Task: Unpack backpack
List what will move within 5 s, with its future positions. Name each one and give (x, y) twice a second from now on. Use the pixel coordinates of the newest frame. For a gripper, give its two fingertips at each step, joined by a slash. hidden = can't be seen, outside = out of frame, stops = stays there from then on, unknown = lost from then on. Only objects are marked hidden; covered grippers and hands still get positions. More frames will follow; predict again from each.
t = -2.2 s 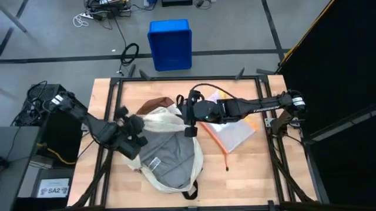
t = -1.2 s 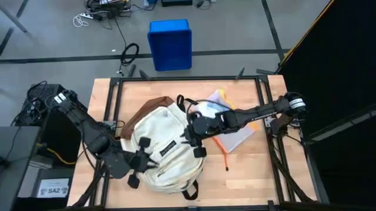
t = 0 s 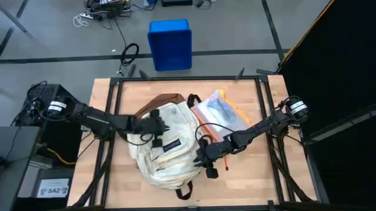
cream backpack with brown base: (167, 142) (167, 142) (167, 142) (167, 142) (167, 141) (166, 134) (166, 122) (168, 122) (169, 126) (170, 129) (170, 132)
left gripper: (170, 127)/(169, 130) (155, 117)/(156, 122) (143, 110)/(145, 116) (141, 113)/(143, 116) (145, 111)/(146, 113) (151, 105)/(152, 107) (151, 101)/(151, 103) (151, 105)/(152, 106) (152, 112)/(152, 114) (154, 121)/(154, 123) (157, 130)/(156, 135)
right gripper: (193, 161)/(194, 166) (189, 125)/(189, 131) (184, 96)/(183, 104) (181, 97)/(180, 104) (179, 98)/(179, 102) (177, 95)/(177, 98) (182, 92)/(182, 95) (188, 94)/(188, 97) (186, 100)/(186, 103) (186, 103)/(186, 106) (186, 101)/(185, 107)

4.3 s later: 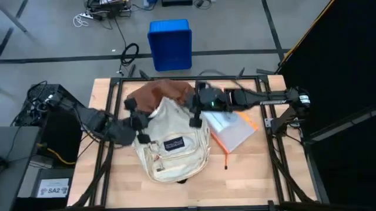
cream backpack with brown base: (170, 128) (170, 131) (170, 133) (170, 135) (170, 135) (169, 136) (167, 140) (166, 142) (165, 137) (166, 138) (168, 135)
left gripper: (152, 117)/(153, 119) (156, 126)/(155, 130) (159, 135)/(158, 141) (162, 146)/(160, 154) (165, 166)/(162, 172) (167, 176)/(164, 180) (167, 180)/(165, 182) (169, 182)/(165, 187) (172, 178)/(169, 182) (173, 175)/(172, 177) (166, 149)/(166, 152)
right gripper: (186, 103)/(186, 106) (186, 102)/(185, 107) (186, 101)/(185, 107) (185, 101)/(185, 109) (184, 107)/(183, 115) (184, 109)/(182, 118) (183, 109)/(182, 118) (183, 109)/(182, 118) (183, 110)/(182, 119) (183, 128)/(183, 138) (183, 141)/(184, 152)

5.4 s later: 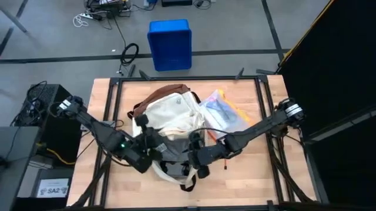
cream backpack with brown base: (170, 134) (169, 131) (170, 130) (171, 130) (172, 129) (172, 125) (170, 124) (170, 131) (170, 136) stops
black smartphone with pink edge: (175, 169) (172, 165) (172, 165) (172, 164) (172, 163) (172, 159) (174, 158) (174, 165) (175, 170) stops
left gripper: (160, 129)/(162, 131) (156, 115)/(157, 117) (160, 118)/(161, 124) (164, 121)/(165, 132) (167, 122)/(170, 136) (174, 121)/(178, 139) (175, 115)/(176, 135) (157, 110)/(159, 120) (146, 105)/(147, 109) (143, 99)/(145, 101) (143, 94)/(145, 96)
right gripper: (183, 152)/(184, 164) (184, 151)/(187, 162) (183, 156)/(185, 166) (181, 161)/(183, 169) (181, 162)/(183, 168) (181, 157)/(183, 163) (180, 157)/(181, 161) (184, 166)/(185, 169) (187, 171)/(188, 173) stops

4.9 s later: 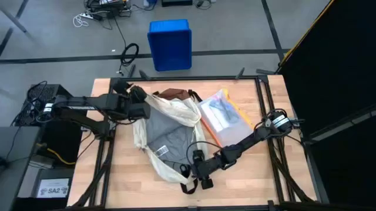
left gripper: (142, 93)/(143, 95) (149, 98)/(150, 100) (157, 93)/(153, 103) (153, 95)/(146, 104) (154, 109)/(150, 120) (169, 138)/(165, 150) (178, 167)/(175, 178) (181, 166)/(178, 179) (183, 165)/(180, 178) (183, 164)/(181, 176) (183, 165)/(181, 175)
right gripper: (186, 170)/(187, 173) (190, 172)/(192, 175) (189, 170)/(191, 175) (186, 163)/(189, 173) (185, 160)/(188, 171) (185, 157)/(188, 169) (186, 156)/(188, 167) (182, 162)/(184, 173) (182, 160)/(185, 171) stops

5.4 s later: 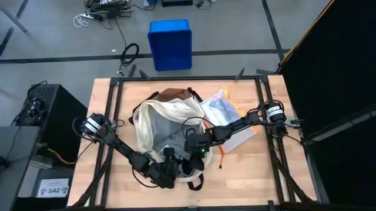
cream backpack with brown base: (172, 134) (170, 130) (168, 133) (166, 137) (164, 141) stops
black smartphone with pink edge: (179, 167) (181, 166) (182, 163) (183, 159) (184, 155) (185, 152) (188, 142) (201, 127) (246, 100) (248, 110) (248, 111)
left gripper: (182, 165)/(181, 172) (180, 166)/(180, 170) (180, 162)/(180, 166) (181, 158)/(181, 162) (182, 153)/(182, 157) (183, 149)/(183, 155) (180, 139)/(180, 148) (171, 138)/(172, 151) (170, 141)/(171, 154) (171, 142)/(172, 155) (172, 144)/(172, 156)
right gripper: (183, 161)/(189, 173) (182, 161)/(186, 169) (182, 158)/(185, 166) (183, 153)/(185, 162) (184, 149)/(186, 158) (186, 150)/(187, 155) (194, 140)/(194, 144) (203, 127)/(203, 131) (238, 101)/(241, 105) (243, 107)/(247, 112) (237, 107)/(241, 115)

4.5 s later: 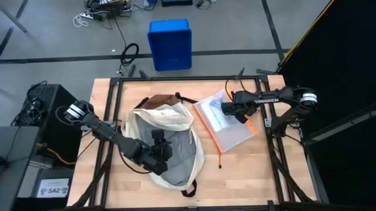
cream backpack with brown base: (164, 141) (164, 141) (164, 141) (164, 141) (160, 132) (152, 112) stops
left gripper: (171, 142)/(172, 155) (172, 144)/(172, 156) (165, 131)/(167, 143) (153, 109)/(157, 121) (161, 104)/(164, 114) (178, 136)/(177, 144) (179, 156)/(177, 161) (186, 156)/(185, 158) (190, 155)/(189, 160) (192, 154)/(191, 161) (192, 152)/(191, 159)
right gripper: (243, 107)/(247, 112) (237, 107)/(241, 115) (220, 129)/(224, 138) (196, 166)/(200, 174) (187, 156)/(189, 161) (178, 136)/(179, 140) (194, 144)/(194, 147) (214, 156)/(216, 163) (215, 152)/(217, 158) (212, 151)/(214, 154) (206, 151)/(207, 154)

